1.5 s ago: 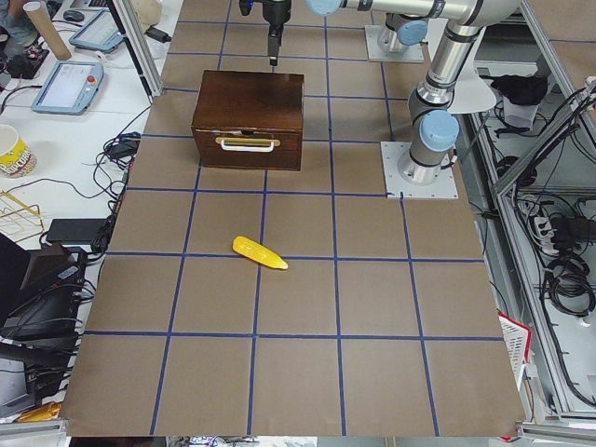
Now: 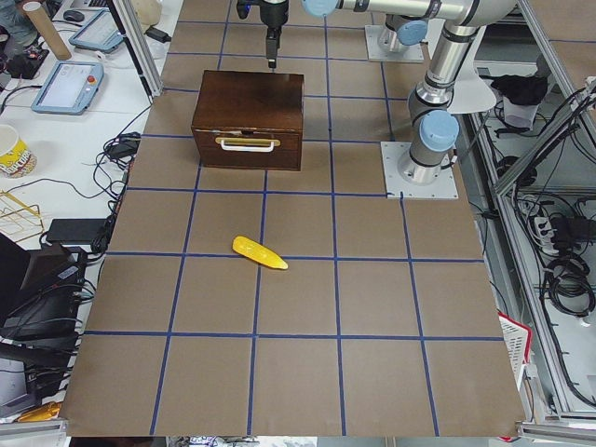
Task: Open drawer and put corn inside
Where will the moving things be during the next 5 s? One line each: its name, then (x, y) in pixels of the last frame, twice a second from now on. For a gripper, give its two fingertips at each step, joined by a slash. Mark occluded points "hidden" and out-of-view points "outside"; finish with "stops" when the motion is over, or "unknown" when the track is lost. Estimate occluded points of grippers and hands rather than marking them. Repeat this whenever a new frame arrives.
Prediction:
robot's left gripper: (273, 68)/(276, 50) (266, 87)/(269, 67) (258, 126)/(264, 103) (251, 156)/(256, 132) (249, 164)/(253, 140) (248, 167)/(251, 142) (246, 170)/(249, 145) (246, 171)/(248, 146) (246, 173)/(248, 148) (246, 174)/(248, 150) (242, 177)/(245, 152)

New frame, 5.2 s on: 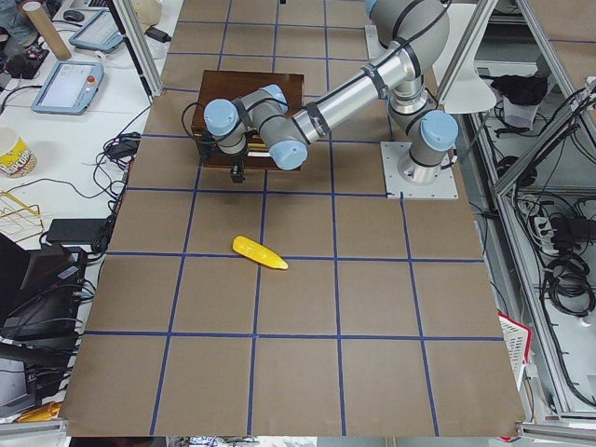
wooden drawer with white handle: (248, 140) (247, 145) (247, 150) (247, 154) stops
robot's left gripper: (242, 179)/(245, 154) (242, 186)/(245, 161) (244, 195)/(246, 170) (245, 201)/(246, 175) (245, 203)/(246, 177) (245, 204)/(246, 178) (244, 203)/(246, 177) (246, 217)/(253, 192) (247, 238)/(261, 214) (247, 252)/(263, 229) (251, 264)/(266, 241)

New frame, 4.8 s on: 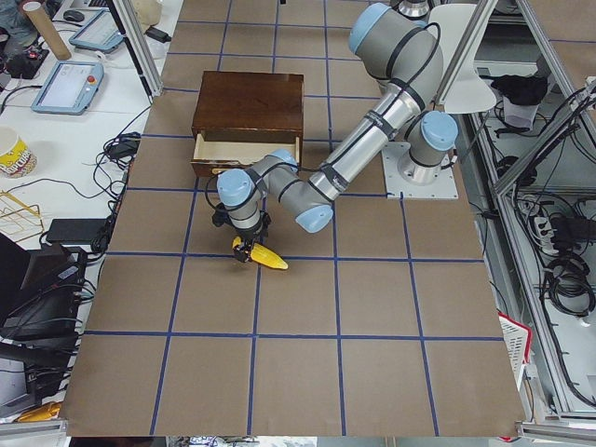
yellow corn cob: (260, 252) (260, 253) (260, 254) (259, 255) (257, 253) (252, 239) (250, 208) (250, 162) (252, 153) (255, 147) (258, 144)
robot's left gripper: (250, 259)/(265, 237) (252, 265)/(266, 243) (251, 264)/(264, 243) (253, 260)/(260, 250) (254, 258)/(258, 251) (247, 250)/(252, 243) (246, 217)/(250, 211) (247, 165)/(249, 159) (250, 138)/(251, 132) (253, 142)/(253, 136) (256, 149)/(256, 144)

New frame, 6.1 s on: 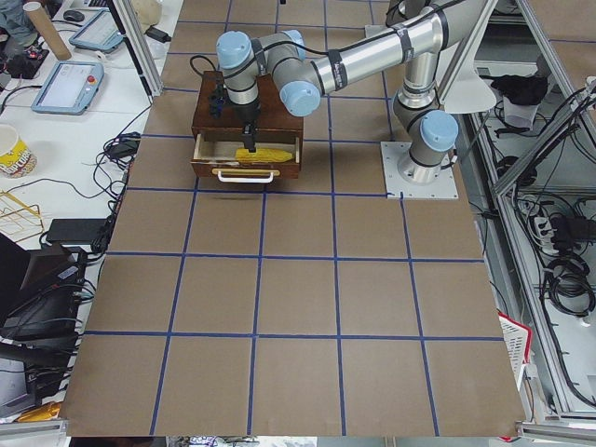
robot's left gripper: (253, 151)/(255, 129) (261, 111)/(264, 91) (278, 69)/(280, 50) (279, 58)/(282, 40) (280, 63)/(282, 45) stops

